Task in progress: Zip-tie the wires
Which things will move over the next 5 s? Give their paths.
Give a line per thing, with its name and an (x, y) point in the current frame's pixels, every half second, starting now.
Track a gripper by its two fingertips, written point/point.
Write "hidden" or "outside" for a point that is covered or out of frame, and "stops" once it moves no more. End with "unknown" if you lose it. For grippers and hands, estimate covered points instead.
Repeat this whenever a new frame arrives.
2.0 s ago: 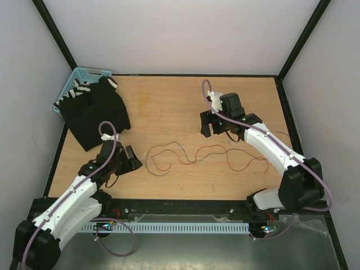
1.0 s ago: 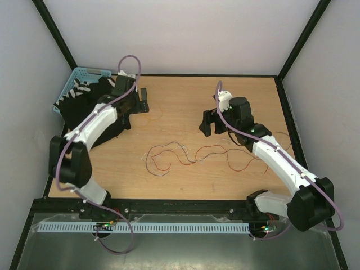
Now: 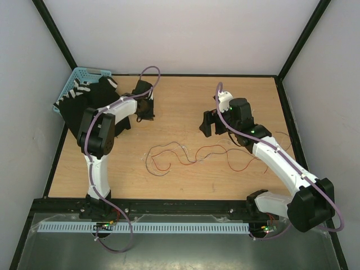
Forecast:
yellow wire: (147, 106) (154, 78) (163, 64) (169, 67) (170, 69) (172, 70) (154, 57) (80, 59) (117, 64) (143, 74) (171, 83)
yellow wire: (146, 103) (154, 79) (164, 68) (171, 72) (172, 74) (174, 76) (160, 62) (80, 65) (125, 73) (171, 100) (186, 112)
robot's left gripper: (151, 119)/(151, 119) (151, 82)/(151, 82) (161, 42)/(162, 42) (166, 47)/(167, 47) (167, 44)/(168, 44) (169, 44)/(170, 44) (137, 34)/(138, 34) (80, 44)/(81, 44) (107, 50)/(107, 50) (140, 58)/(141, 58) (163, 68)/(163, 68)
robot's right gripper: (200, 128)/(215, 121) (195, 125)/(209, 119) (186, 106)/(199, 99) (180, 84)/(192, 77) (172, 92)/(183, 87) (154, 107)/(163, 102) (167, 104)/(167, 104) (205, 95)/(205, 95) (200, 93)/(210, 94) (205, 82)/(219, 80) (185, 118)/(197, 108)

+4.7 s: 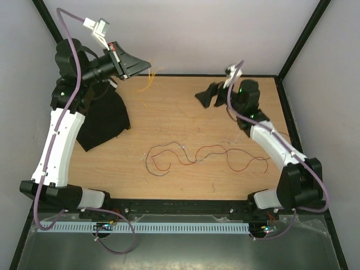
yellow wire: (150, 78) (181, 85) (181, 86) (181, 86) (187, 94) (195, 103) (202, 113) (204, 118) (205, 122) (199, 120) (198, 118)
robot's left gripper: (149, 63)/(149, 63) (168, 71)/(168, 71) (172, 73)/(172, 73) (172, 73)/(172, 73) (155, 79)/(155, 80) (149, 114)/(150, 114) (146, 111)/(161, 112) (143, 112)/(154, 110) (156, 118)/(165, 115) (173, 124)/(180, 121) (180, 127)/(187, 125)
robot's right gripper: (196, 95)/(210, 89) (186, 114)/(198, 103) (183, 111)/(195, 99) (183, 112)/(185, 109) (195, 108)/(195, 108) (196, 113)/(196, 113) (193, 89)/(193, 89) (193, 90)/(193, 90) (195, 91)/(195, 91) stops

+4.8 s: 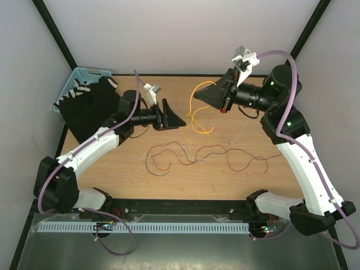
yellow wire: (197, 115) (199, 123) (203, 123) (201, 121) (202, 121) (202, 120) (199, 119) (195, 124) (191, 132) (188, 138) (188, 140)
robot's left gripper: (178, 126)/(185, 123) (186, 129)/(193, 128) (192, 133)/(196, 133) (193, 135)/(197, 136) (190, 138)/(194, 139) (192, 141)/(194, 141) (172, 131)/(173, 131) (151, 142)/(151, 141) (141, 142)/(142, 142) (139, 148)/(140, 148) (139, 150)/(139, 149)
robot's right gripper: (194, 94)/(194, 94) (194, 95)/(194, 95) (196, 94)/(196, 94) (196, 94)/(196, 94) (196, 93)/(196, 93) (196, 93)/(196, 93) (210, 92)/(210, 92) (235, 118)/(235, 118) (233, 128)/(233, 128) (224, 139)/(224, 139) (227, 144)/(227, 144)

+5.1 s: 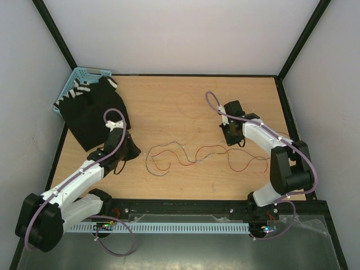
yellow wire: (187, 113) (187, 113) (187, 113) (187, 113) (187, 113) (186, 109) (183, 86) (181, 64) (181, 45) (195, 43) (198, 52)
robot's left gripper: (139, 151)/(139, 151) (139, 152)/(140, 152) (140, 154)/(140, 153) (139, 153)/(143, 151) (125, 140)/(143, 135) (124, 136)/(142, 133) (127, 137)/(145, 134) (128, 123)/(146, 122) (134, 111)/(150, 112) (137, 123)/(151, 127) (147, 114)/(159, 124)
robot's right gripper: (230, 144)/(230, 144) (236, 136)/(237, 136) (235, 145)/(239, 143) (229, 141)/(241, 136) (216, 125)/(232, 121) (200, 114)/(215, 115) (202, 107)/(204, 107) (196, 67)/(196, 67) (200, 1)/(200, 1) (201, 7)/(201, 7) (211, 13)/(211, 13)

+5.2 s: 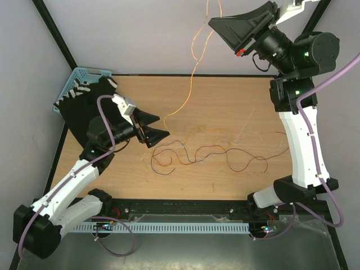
yellow wire: (196, 59) (204, 63) (207, 67) (205, 82) (205, 116) (206, 138) (204, 145) (203, 147) stops
robot's left gripper: (160, 118)/(169, 132) (181, 138)/(183, 155) (186, 136)/(189, 152) (188, 146)/(188, 146) (165, 146)/(165, 146) (160, 152)/(160, 152) (163, 153)/(163, 154) (162, 156)/(162, 156) (157, 154)/(164, 156) (149, 140)/(161, 145) (144, 130)/(158, 137)
robot's right gripper: (212, 18)/(212, 18) (222, 24)/(222, 24) (220, 29)/(220, 29) (226, 27)/(226, 27) (255, 81)/(255, 81) (262, 120)/(262, 120) (252, 130)/(254, 131) (244, 126)/(254, 126) (242, 114)/(256, 116) (248, 111)/(259, 115) (245, 111)/(255, 114)

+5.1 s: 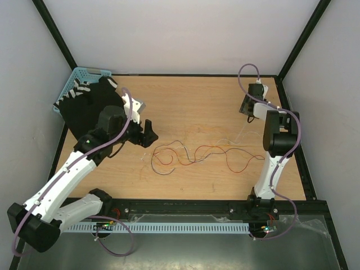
white zip tie: (244, 126) (245, 126) (244, 124) (236, 111) (224, 93) (215, 98) (207, 114) (207, 116) (195, 118) (189, 121) (190, 123)
robot's left gripper: (143, 129)/(157, 136) (144, 129)/(158, 136) (145, 130)/(159, 137) (142, 124)/(156, 131) (147, 112)/(160, 120) (181, 102)/(189, 112) (204, 104)/(209, 113) (215, 107)/(215, 108) (204, 111)/(204, 112) (195, 106)/(196, 107) (201, 111)/(201, 111)
robot's right gripper: (246, 111)/(255, 114) (252, 111)/(256, 113) (251, 111)/(251, 111) (245, 86)/(245, 86) (233, 56)/(233, 56) (220, 75)/(220, 75) (214, 89)/(214, 89) (215, 93)/(215, 93) (205, 101)/(216, 98) (191, 127)/(197, 120) (192, 124)/(193, 121)

